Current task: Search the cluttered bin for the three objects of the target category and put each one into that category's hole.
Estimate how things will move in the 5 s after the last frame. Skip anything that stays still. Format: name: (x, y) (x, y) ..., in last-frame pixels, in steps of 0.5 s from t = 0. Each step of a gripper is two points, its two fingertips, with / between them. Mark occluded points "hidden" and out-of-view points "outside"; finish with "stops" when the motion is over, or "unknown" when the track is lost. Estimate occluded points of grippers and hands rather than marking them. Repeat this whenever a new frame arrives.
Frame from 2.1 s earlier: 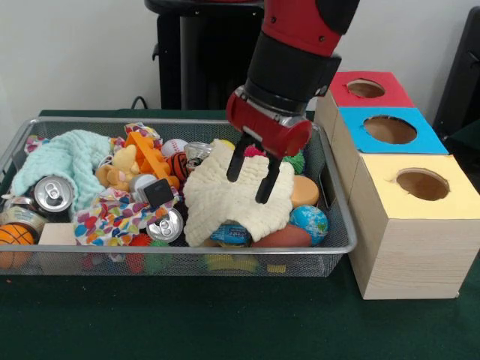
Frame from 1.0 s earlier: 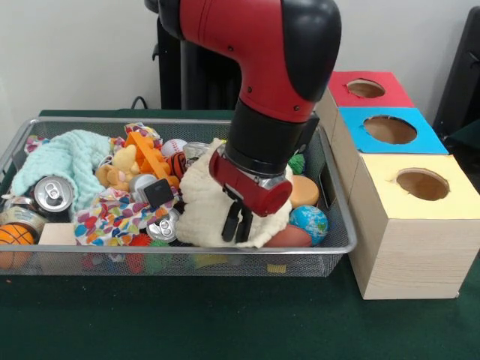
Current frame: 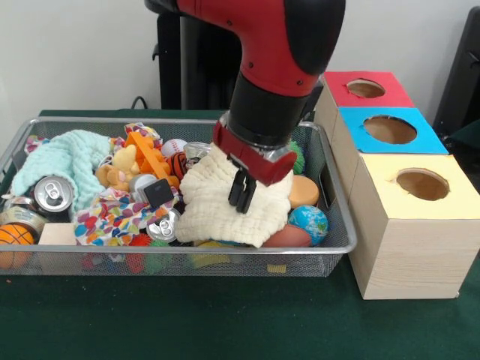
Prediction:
cream knitted cloth: (234, 198) (234, 197) (234, 197) (234, 197) (232, 196) (233, 193) (235, 184) (235, 169) (227, 145) (203, 138) (176, 145)
gripper: (230, 209)/(230, 209) (237, 186)/(237, 186) (245, 202)/(223, 184) (249, 206)/(227, 188) (249, 211)/(228, 194) (235, 209)/(235, 209) (230, 209)/(230, 209) (232, 163)/(232, 163) (222, 116)/(222, 116) (189, 98)/(189, 98) (151, 111)/(141, 98)

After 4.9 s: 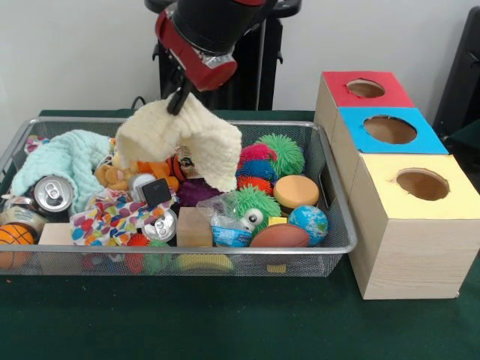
cream knitted cloth: (181, 138) (161, 166) stops
gripper: (162, 102)/(162, 102) (141, 116)/(124, 93) (139, 113)/(122, 91) (142, 135)/(124, 113) (152, 160)/(130, 141) (190, 171)/(165, 154) (207, 198)/(180, 181) (209, 223)/(182, 206) (213, 237)/(187, 219) (228, 242)/(202, 225) (250, 246)/(224, 230)

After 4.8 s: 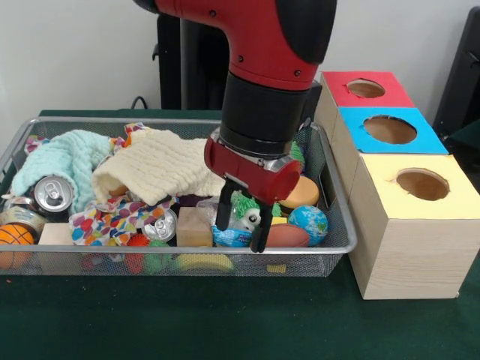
gripper: (246, 247)/(219, 230) (254, 248)/(229, 231) (256, 246)/(232, 228) (256, 241)/(232, 223) (241, 226)/(219, 206) (239, 225)/(218, 205) (242, 232)/(221, 212) (234, 238)/(214, 218) (227, 239)/(212, 223) (205, 232)/(205, 232) (205, 228)/(205, 228)

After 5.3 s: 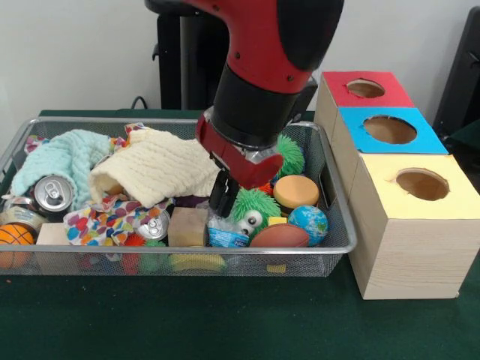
crushed plastic bottle with blue label: (226, 231) (226, 231) (226, 231) (226, 231) (226, 231) (226, 232) (231, 229) (237, 225) (232, 233) stops
gripper: (212, 208)/(212, 208) (225, 212)/(203, 191) (241, 214)/(219, 193) (231, 213)/(211, 192) (216, 219)/(199, 198) (210, 227)/(193, 206) (210, 228)/(194, 207) (267, 211)/(251, 192) (289, 214)/(272, 195) (294, 215)/(275, 197) (316, 184)/(294, 166)

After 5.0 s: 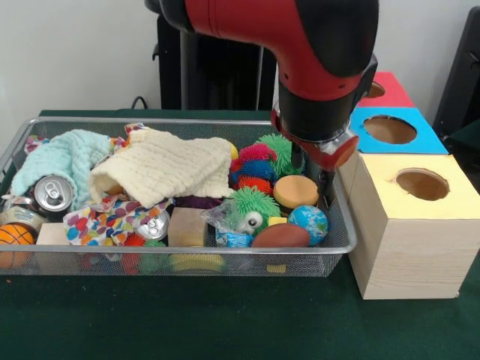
gripper: (317, 190)/(295, 172) (298, 175)/(275, 156) (254, 204)/(233, 184) (234, 246)/(213, 226) (230, 247)/(209, 227) (232, 242)/(212, 222) (236, 224)/(217, 204) (221, 213)/(202, 192) (218, 220)/(200, 199) (231, 228)/(214, 207) (257, 210)/(239, 190)

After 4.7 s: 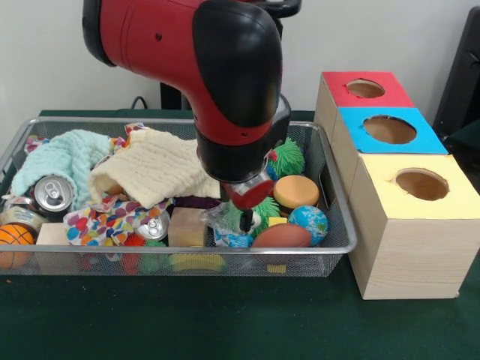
gripper: (239, 223)/(222, 203) (252, 195)/(247, 190) (239, 202)/(239, 202) (250, 209)/(235, 194) (242, 210)/(222, 189) (236, 212)/(216, 190) (232, 221)/(212, 199) (218, 242)/(199, 221) (217, 243)/(198, 222) (220, 232)/(201, 211) (222, 227)/(202, 206)

